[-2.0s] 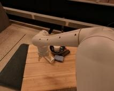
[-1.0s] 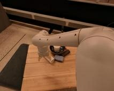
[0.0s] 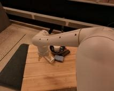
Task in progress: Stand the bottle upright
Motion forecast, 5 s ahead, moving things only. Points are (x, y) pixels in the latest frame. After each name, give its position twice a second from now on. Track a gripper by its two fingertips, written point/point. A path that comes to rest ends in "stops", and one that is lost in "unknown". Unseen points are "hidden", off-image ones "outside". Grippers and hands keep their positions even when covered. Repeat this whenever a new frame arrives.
robot's right gripper: (39, 61)/(50, 60) (41, 54)/(51, 51) (40, 50)/(50, 46) (40, 51)/(49, 46) (39, 50)/(47, 45) (40, 51)/(47, 46) (36, 52)/(43, 47) (36, 52)/(42, 47) (38, 54)/(44, 49) (38, 55)/(45, 50) (39, 55)/(46, 51)

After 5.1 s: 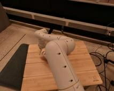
white plastic bottle: (48, 57) (48, 57) (48, 57) (47, 58) (46, 55) (45, 50) (45, 49) (44, 49) (42, 49) (40, 49) (39, 49)
robot's right gripper: (39, 55)/(46, 51) (38, 55)/(45, 51) (39, 55)/(43, 53) (41, 55)/(41, 54) (40, 51)/(41, 51) (39, 47)/(40, 46) (37, 43)/(38, 43) (34, 42)/(35, 42) (33, 43)/(34, 43) (34, 41)/(34, 40) (33, 44)/(34, 43)

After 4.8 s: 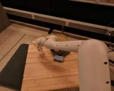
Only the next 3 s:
white plastic bottle: (40, 49) (39, 50) (40, 50) (42, 50) (43, 50) (41, 49) (40, 48)
robot's right gripper: (33, 42)/(34, 41) (33, 45)/(33, 45) (35, 45)/(35, 44) (39, 43)/(39, 42) (36, 45)/(40, 41) (34, 45)/(40, 39) (34, 47)/(40, 41)

